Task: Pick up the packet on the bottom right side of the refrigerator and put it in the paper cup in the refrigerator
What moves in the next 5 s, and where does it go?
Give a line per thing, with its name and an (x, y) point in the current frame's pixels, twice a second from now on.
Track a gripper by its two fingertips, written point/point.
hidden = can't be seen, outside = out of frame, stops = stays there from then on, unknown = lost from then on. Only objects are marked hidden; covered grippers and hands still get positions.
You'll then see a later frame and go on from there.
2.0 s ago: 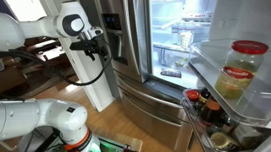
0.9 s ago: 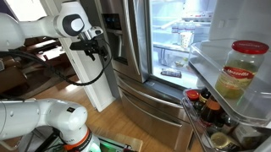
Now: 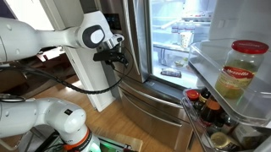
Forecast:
gripper: (127, 68)/(115, 69) (143, 75)/(130, 77) (144, 74)/(131, 77) (165, 75)/(152, 79) (172, 75)/(159, 78) (172, 76)/(160, 79) (177, 74)/(166, 78) (177, 72)/(166, 77) (178, 72)/(166, 77) (173, 69)/(163, 75) (169, 68)/(161, 75)

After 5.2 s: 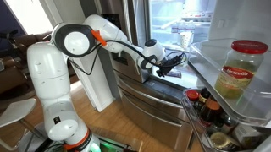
dark snack packet: (171, 73) (171, 73) (171, 73) (171, 73) (171, 73) (171, 73) (171, 73) (171, 73) (173, 72) (174, 68) (176, 61)
gripper: (171, 69)/(164, 76) (170, 68)/(164, 76) (172, 67)/(166, 75) (170, 69)/(166, 75) (169, 71)/(168, 73) (168, 70)/(167, 72) (168, 66)/(164, 73) (168, 69)/(166, 73) (168, 69)/(167, 70) (170, 63)/(170, 63) (170, 60)/(169, 61)

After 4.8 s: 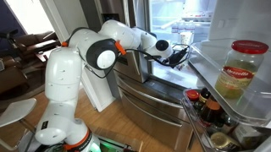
dark snack packet: (175, 64) (177, 56) (179, 47) (182, 39) (184, 35) (185, 33) (186, 29) (186, 26) (185, 23) stops
gripper: (170, 60)/(170, 60) (171, 53)/(170, 54) (172, 40)/(172, 40) (175, 28)/(175, 28) (177, 25)/(176, 25) (177, 21)/(176, 22) (180, 20)/(179, 20) (181, 18)/(180, 19) (182, 16)/(181, 17) (183, 18)/(182, 19) (184, 20)/(183, 20)

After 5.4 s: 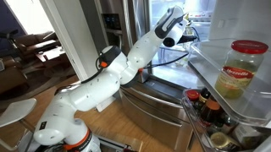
dark snack packet: (185, 23) (185, 25) (185, 28) (185, 30) (184, 34) stops
gripper: (185, 21)/(184, 21) (185, 23)/(184, 23) (185, 26)/(185, 26) (186, 28)/(185, 28) (188, 27)/(182, 29) (190, 26)/(179, 30) (189, 23)/(178, 28) (188, 23)/(178, 29) (187, 26)/(177, 33) (184, 28)/(175, 36) (181, 35)/(171, 43)

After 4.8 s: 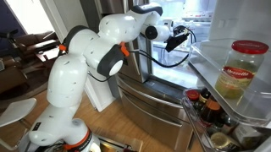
gripper: (182, 32)/(173, 40) (179, 38)/(170, 46) (178, 44)/(169, 53) (178, 43)/(170, 52) (178, 44)/(169, 52) (176, 48)/(168, 58) (183, 48)/(175, 60) (181, 49)/(173, 62) (174, 35)/(168, 49) (167, 25)/(161, 41) (169, 21)/(162, 38)

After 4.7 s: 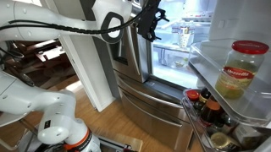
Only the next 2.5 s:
gripper: (168, 22)/(161, 38) (170, 21)/(162, 39) (168, 25)/(159, 42) (168, 26)/(157, 42) (168, 28)/(156, 41) (167, 32)/(155, 41)

